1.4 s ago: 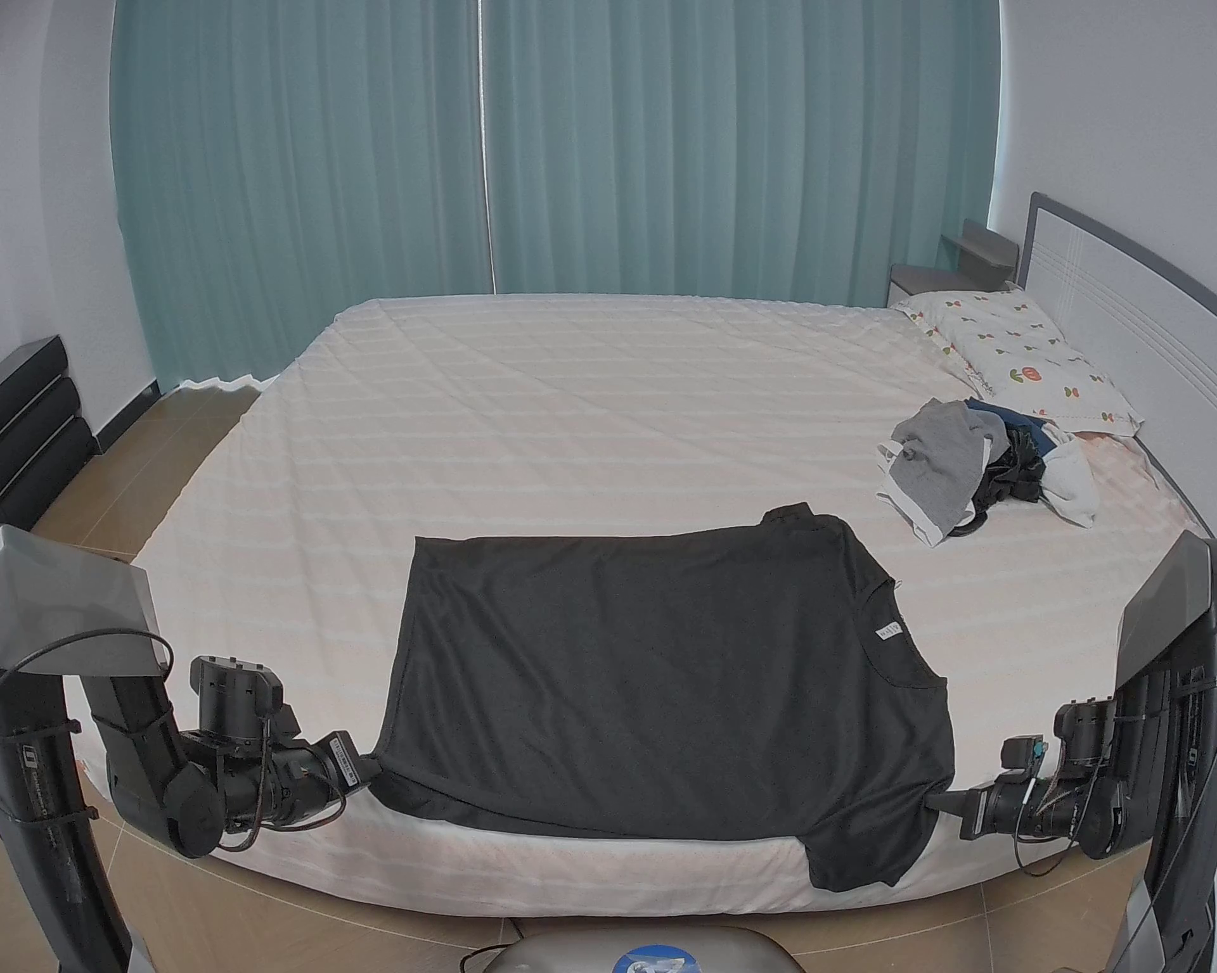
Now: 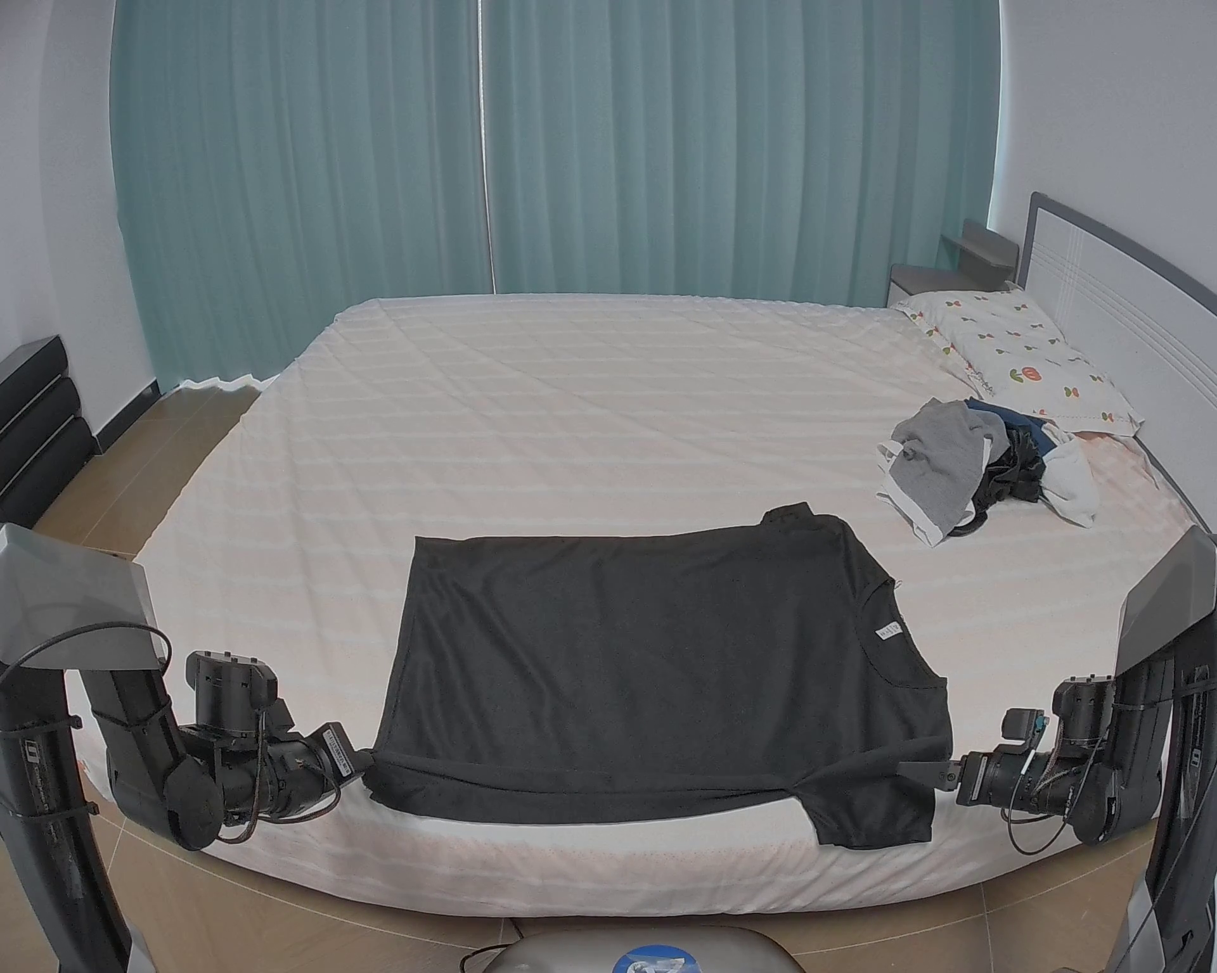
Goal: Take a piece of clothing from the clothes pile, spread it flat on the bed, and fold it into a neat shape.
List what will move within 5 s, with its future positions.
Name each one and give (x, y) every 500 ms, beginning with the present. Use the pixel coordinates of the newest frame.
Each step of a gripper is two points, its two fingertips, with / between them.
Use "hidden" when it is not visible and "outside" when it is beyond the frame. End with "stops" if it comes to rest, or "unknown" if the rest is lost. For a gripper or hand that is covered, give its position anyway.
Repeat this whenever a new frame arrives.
black T-shirt: (669, 680) (669, 680) (669, 679) (669, 678) (669, 678) (669, 678) (672, 678) (673, 682) (666, 701) (658, 722) (654, 725)
robot's left gripper: (367, 759)/(370, 757) (367, 760)/(371, 758) (367, 760)/(371, 757) (367, 759)/(370, 757) (367, 759)/(371, 757) (367, 759)/(370, 757) (354, 754)/(358, 752) (336, 780)/(340, 780) (320, 812)/(324, 813) (306, 839)/(311, 840) (294, 858)/(299, 859)
robot's right gripper: (903, 761)/(947, 761) (912, 772)/(928, 772) (942, 735)/(944, 736) (943, 770)/(946, 770) (909, 764)/(950, 762) (917, 765)/(922, 765) (946, 778)/(948, 778) (967, 791)/(970, 791) (964, 824)/(966, 824) (965, 843)/(968, 843) (970, 852)/(972, 852)

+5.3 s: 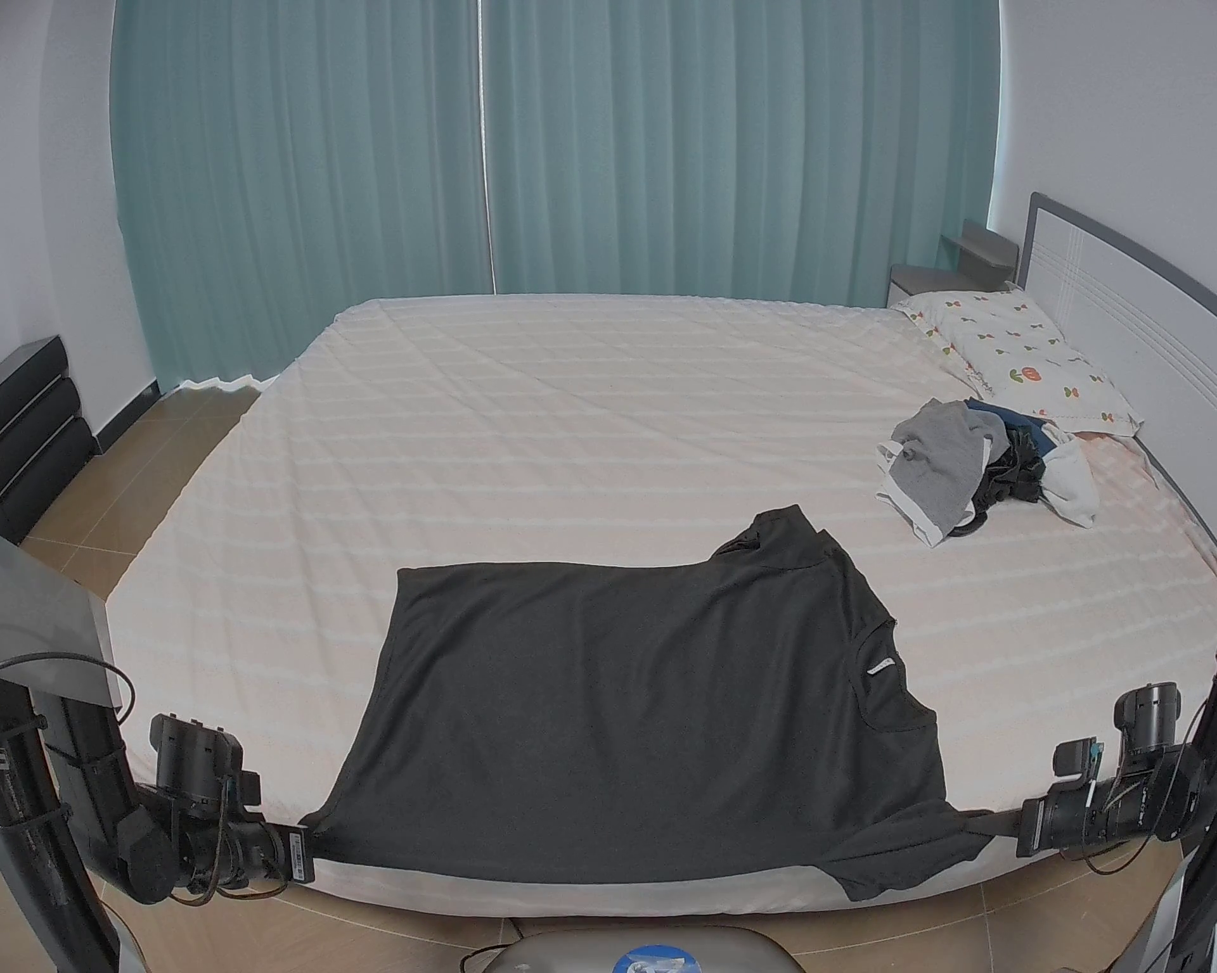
black T-shirt: (652, 726) (653, 712) (655, 698) (656, 684) (656, 682) stops
robot's left gripper: (296, 840)/(301, 841) (306, 749)/(310, 747) (326, 710)/(329, 707) (347, 708)/(350, 705) (353, 703)/(355, 700) (344, 685)/(347, 682) (351, 688)/(354, 686) (355, 698)/(358, 696) (357, 694)/(360, 691) (340, 685)/(343, 681) (328, 709)/(331, 706)
robot's right gripper: (971, 822)/(974, 821) (962, 754)/(964, 754) (936, 715)/(938, 716) (929, 702)/(930, 703) (924, 700)/(925, 701) (918, 701)/(920, 702) (913, 698)/(915, 699) (904, 699)/(906, 700) (905, 681)/(906, 682) (922, 672)/(924, 673) (966, 691)/(967, 691)

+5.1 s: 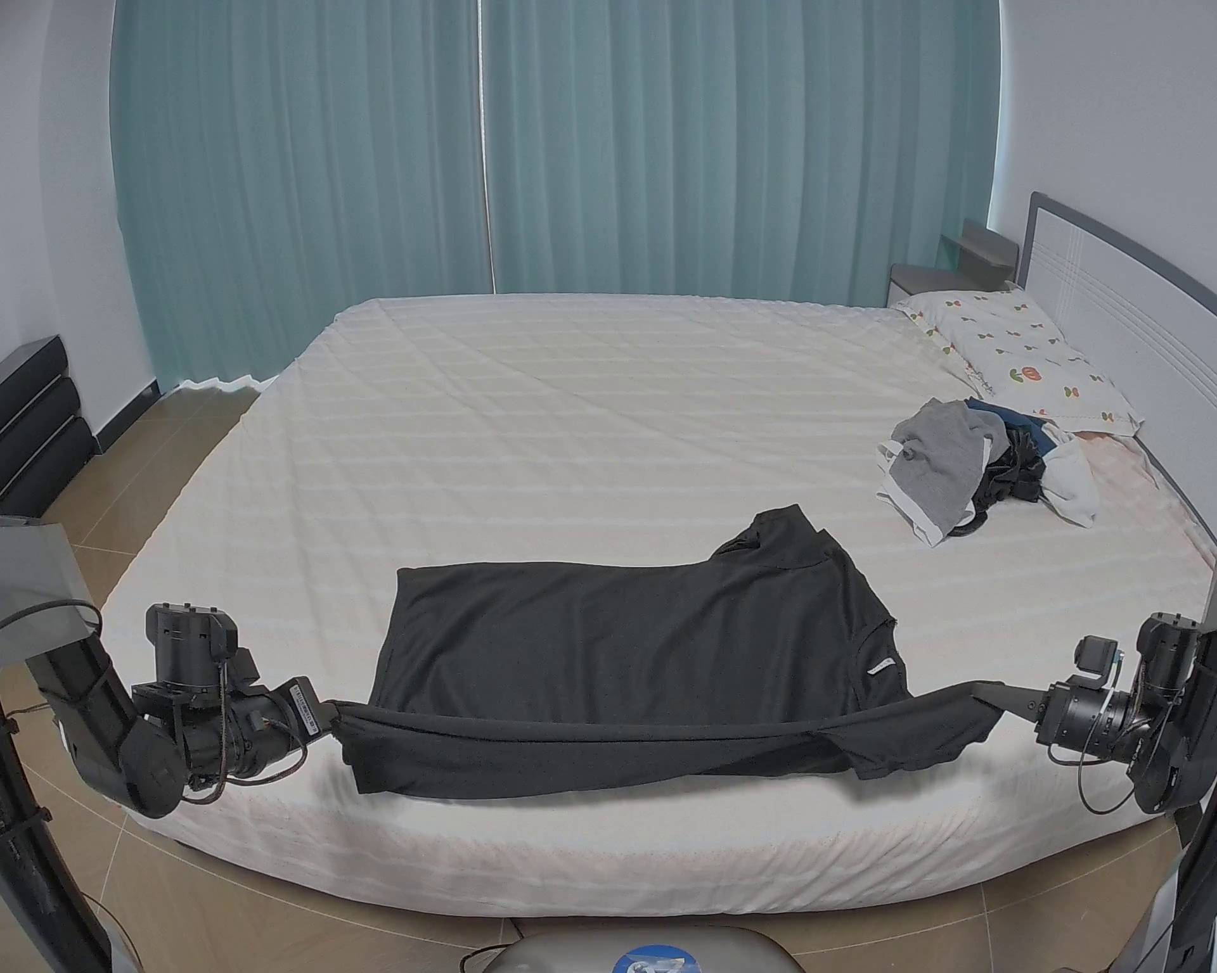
robot's left gripper: (329, 711)/(332, 709) (309, 698)/(312, 696) (317, 690)/(320, 688) (348, 692)/(351, 689) (362, 702)/(366, 700) (340, 724)/(395, 682) (340, 708)/(374, 642) (332, 690)/(360, 618) stops
robot's right gripper: (979, 684)/(980, 683) (974, 686)/(975, 686) (959, 681)/(961, 681) (930, 668)/(932, 670) (913, 678)/(915, 679) (897, 670)/(928, 693) (890, 618)/(923, 661) (820, 702)/(871, 742) (814, 699)/(864, 741) (836, 712)/(849, 723) (846, 705)/(848, 707)

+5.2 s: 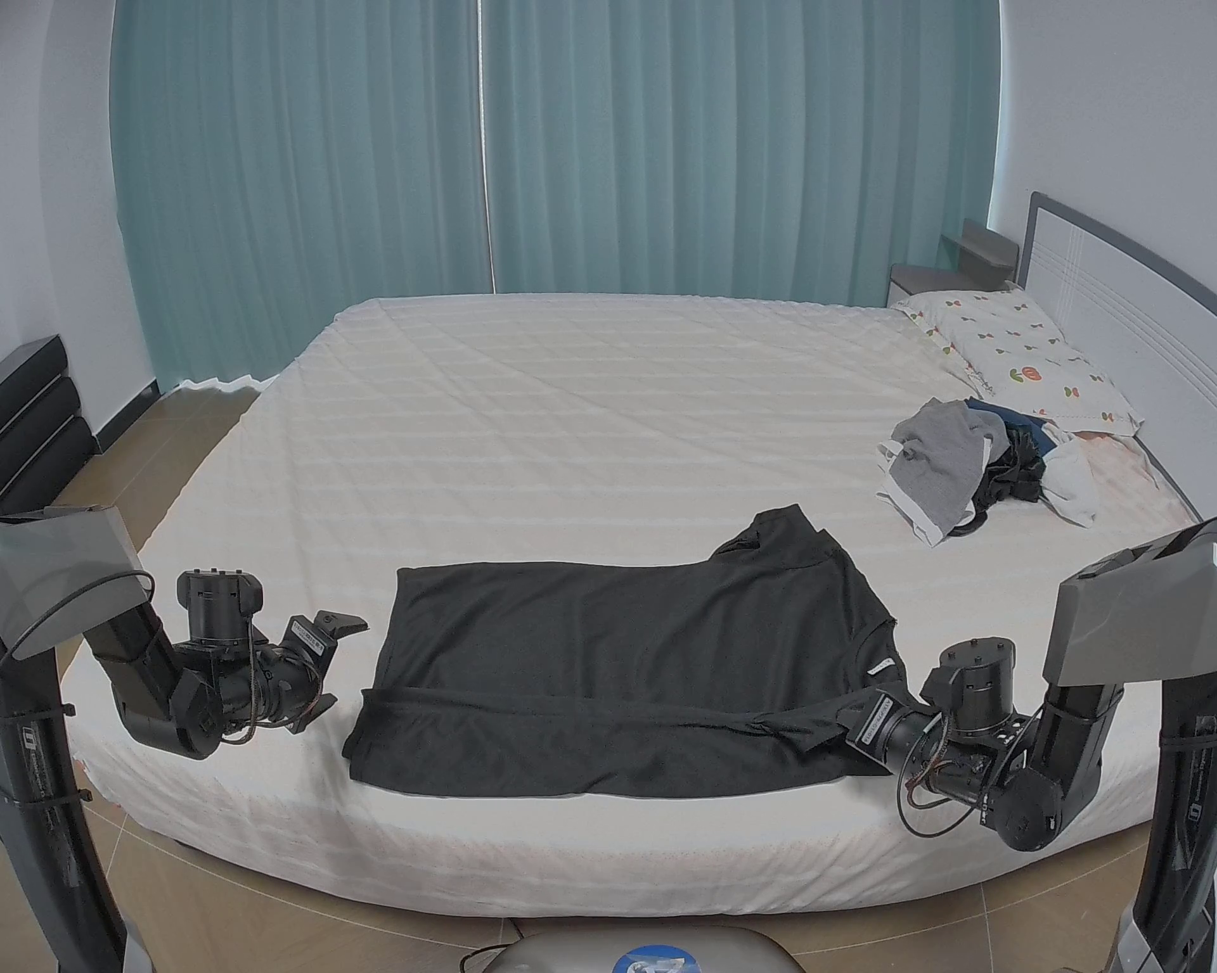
black T-shirt: (656, 673) (656, 673) (656, 673) (657, 685) (658, 703) (660, 722) stops
robot's left gripper: (333, 694)/(363, 624) (333, 696)/(364, 628) (336, 696)/(368, 628) (327, 688)/(361, 619) (331, 696)/(369, 631) (340, 762)/(396, 724) (346, 759)/(403, 722) (368, 748)/(371, 746) stops
robot's right gripper: (846, 710)/(849, 712) (851, 745)/(855, 746) (842, 703)/(906, 727) (885, 653)/(940, 686) (884, 673)/(926, 708) (881, 708)/(925, 735) (879, 715)/(923, 740) (874, 717)/(919, 741) (875, 730)/(901, 743) (916, 708)/(918, 709) (912, 716)/(915, 717)

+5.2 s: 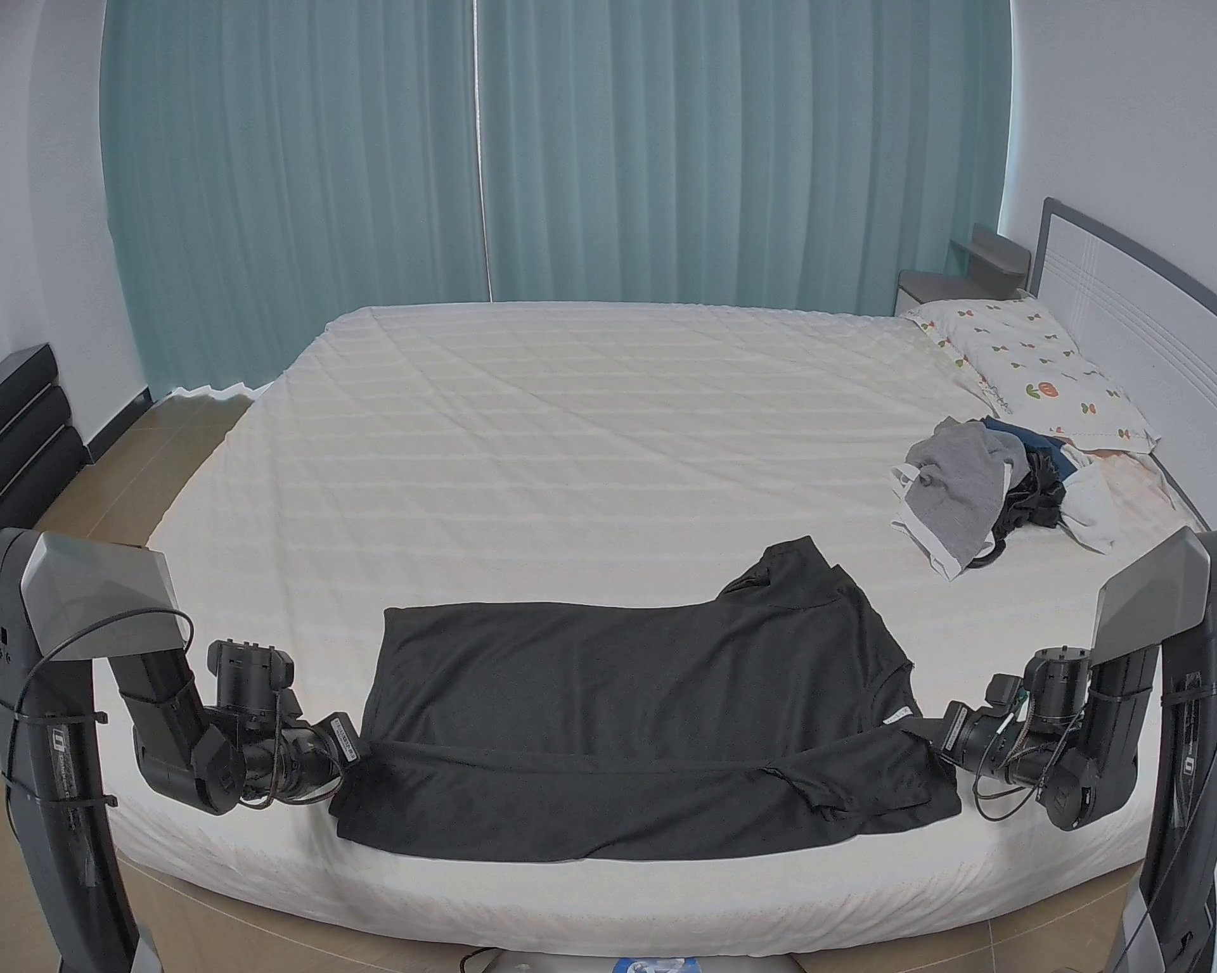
black T-shirt: (660, 722) (667, 727) (675, 732) (683, 737) (678, 747) (672, 741) stops
robot's left gripper: (361, 751)/(367, 748) (330, 760)/(389, 725) (321, 750)/(378, 711) (330, 737)/(382, 690) (341, 736)/(392, 686) (343, 740)/(395, 690) (331, 717)/(383, 666) (336, 704)/(384, 648) (339, 662)/(389, 608) (364, 614)/(418, 571) (381, 626)/(436, 588)
robot's right gripper: (909, 717)/(913, 719) (900, 695)/(940, 723) (928, 661)/(966, 692) (924, 663)/(962, 693) (920, 667)/(959, 696) (920, 667)/(959, 697) (919, 668)/(958, 698) (919, 670)/(957, 700) stops

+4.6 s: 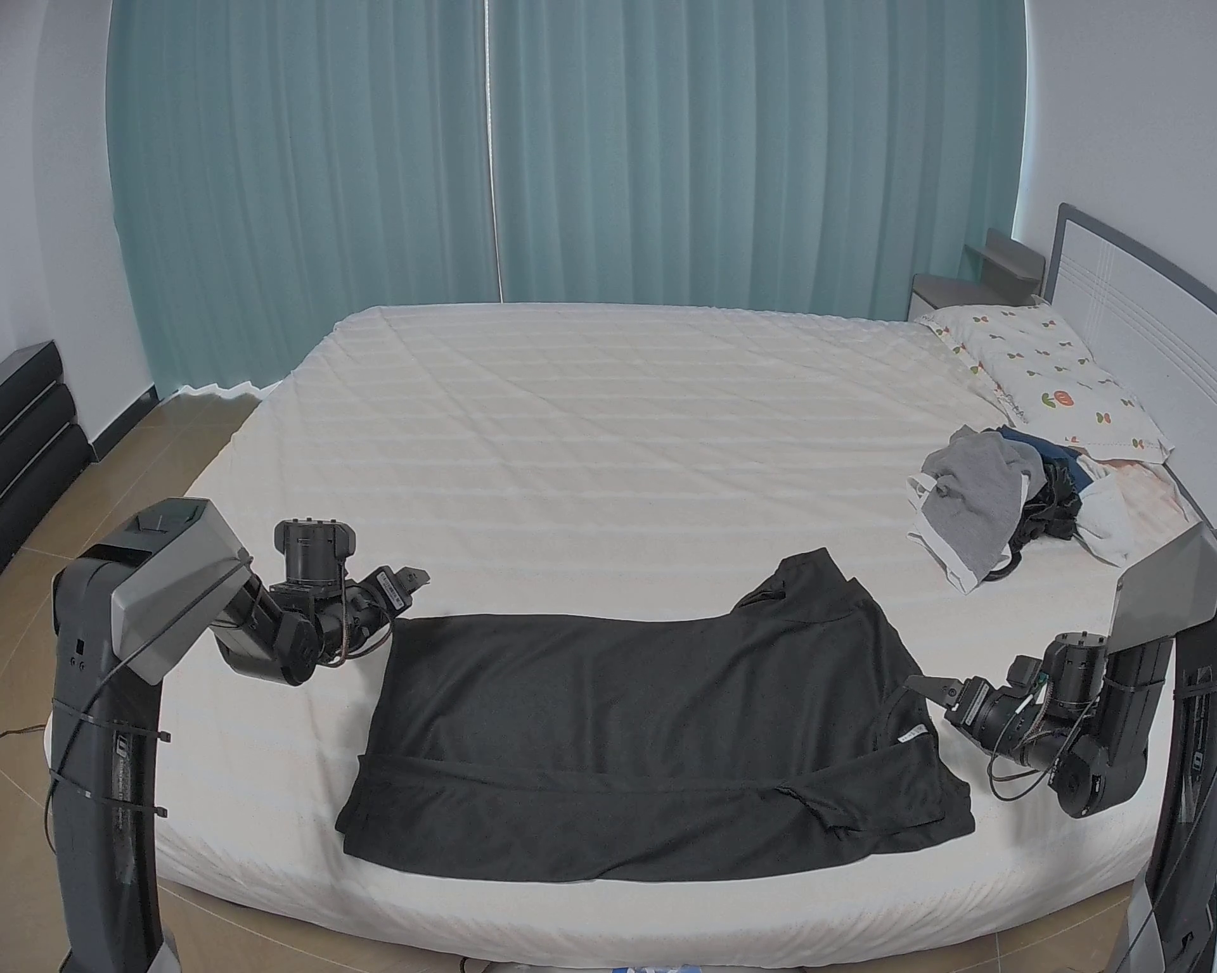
robot's left gripper: (370, 618)/(426, 577) (385, 631)/(441, 593) (396, 627)/(430, 604) (398, 600)/(401, 598) (391, 611)/(394, 608) (387, 622)/(391, 620) (388, 624)/(391, 622) (387, 622)/(391, 620) (384, 608)/(388, 605) (368, 596)/(372, 593) (368, 597)/(371, 595)
robot's right gripper: (913, 676)/(950, 709) (913, 671)/(950, 704) (912, 672)/(949, 704) (910, 661)/(950, 694) (876, 621)/(922, 651) (857, 579)/(907, 605) (843, 570)/(892, 596) (867, 579)/(869, 581) (882, 565)/(885, 567) (894, 549)/(896, 551) (900, 566)/(902, 568)

